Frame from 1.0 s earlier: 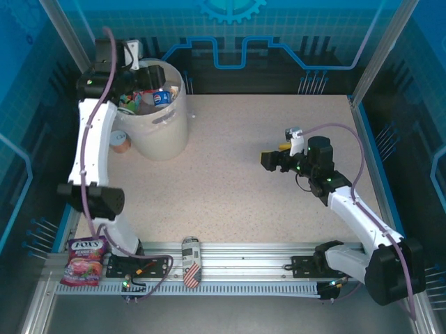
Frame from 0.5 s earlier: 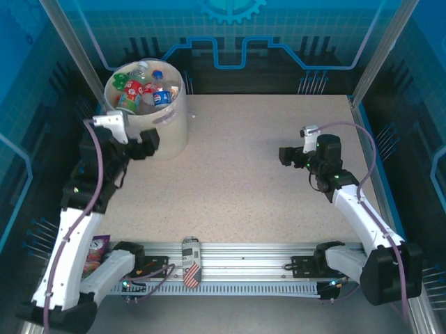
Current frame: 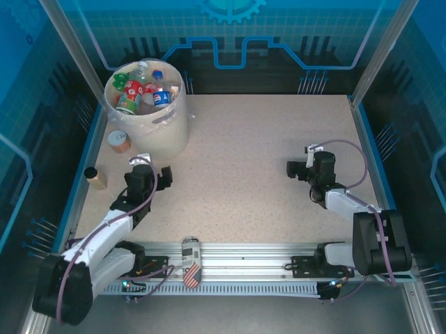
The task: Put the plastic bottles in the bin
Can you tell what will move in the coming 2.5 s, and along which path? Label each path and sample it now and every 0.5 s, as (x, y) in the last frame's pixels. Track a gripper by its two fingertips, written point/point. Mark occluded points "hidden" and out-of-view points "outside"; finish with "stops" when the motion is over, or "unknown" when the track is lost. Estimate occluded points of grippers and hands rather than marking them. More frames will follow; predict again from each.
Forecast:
robot's left gripper: (138, 172)/(164, 168) (141, 163)/(165, 160) (142, 157)/(166, 156) stops
robot's right gripper: (292, 163)/(316, 163) (294, 154)/(318, 153) (290, 156)/(314, 154) stops

